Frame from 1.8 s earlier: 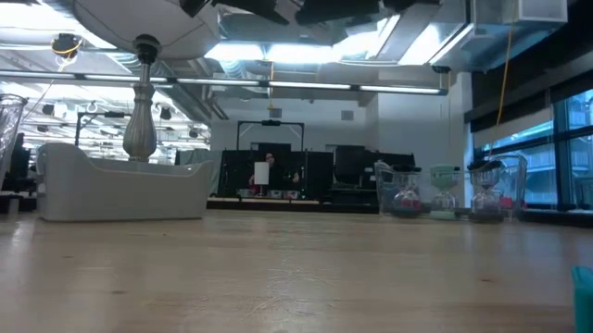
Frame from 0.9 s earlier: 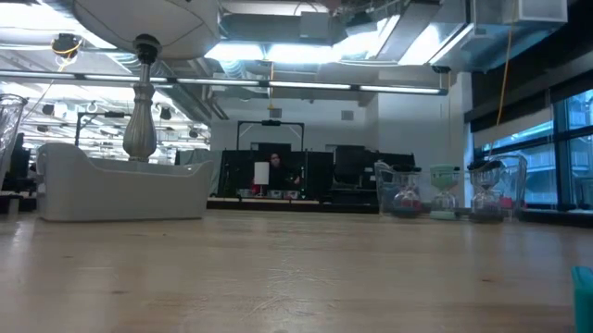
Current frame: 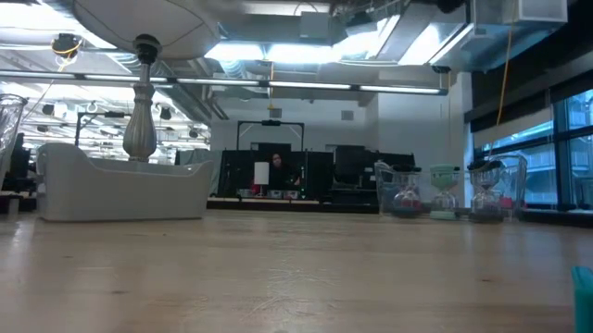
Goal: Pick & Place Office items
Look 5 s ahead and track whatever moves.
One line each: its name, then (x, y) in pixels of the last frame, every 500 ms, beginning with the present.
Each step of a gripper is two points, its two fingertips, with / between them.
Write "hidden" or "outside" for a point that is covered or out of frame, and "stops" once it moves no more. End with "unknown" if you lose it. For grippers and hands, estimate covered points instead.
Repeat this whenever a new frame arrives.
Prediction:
robot's right gripper: outside outside/(426, 24) outside/(418, 25) outside/(412, 16) outside/(410, 13) outside/(410, 13) outside/(444, 23) outside/(473, 16) outside/(513, 136) outside/(590, 118) outside/(571, 224)

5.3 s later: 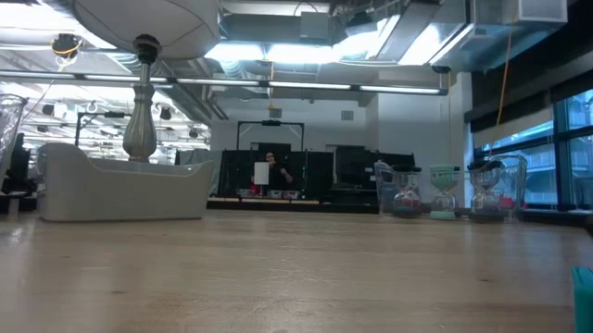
teal plastic box: (587, 303) (587, 303) (563, 307) (536, 310) (517, 310) (511, 310) (498, 311) (457, 310) (443, 308) (443, 308) (456, 306)
robot's right gripper: outside/(591, 256) outside/(589, 272) outside outside outside outside/(463, 284) outside/(427, 257) outside/(396, 284) outside/(381, 204) outside/(333, 192) outside

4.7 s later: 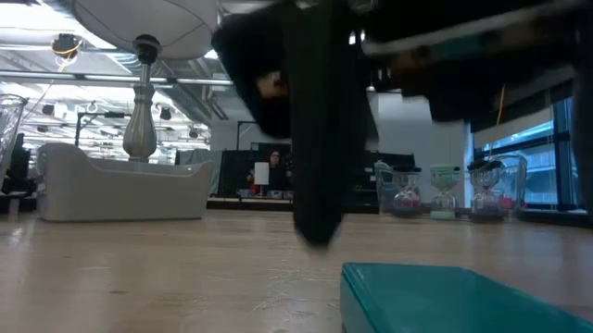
teal plastic box: (443, 308) (465, 305) (387, 259) hidden hidden hidden hidden hidden hidden (42, 3) hidden
robot's right gripper: outside/(335, 258) outside (450, 286)/(379, 259) (378, 11)/(361, 13) outside outside outside outside outside outside outside

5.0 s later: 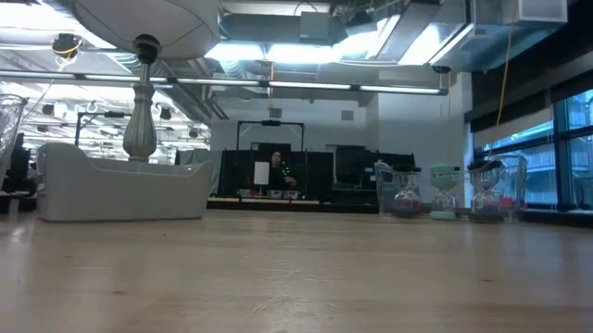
robot's right gripper: outside outside outside outside outside/(494, 5) outside/(492, 2) outside outside outside outside outside

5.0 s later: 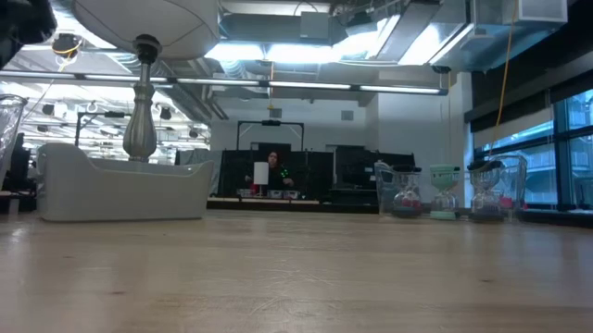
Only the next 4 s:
robot's left gripper: outside outside outside (179, 34)/(160, 9) (188, 47)/(176, 29) (189, 48)/(176, 30) (194, 69)/(193, 54) stops
robot's right gripper: outside outside outside outside/(575, 0) outside/(568, 32) (514, 58)/(486, 80) (488, 80)/(476, 97) stops

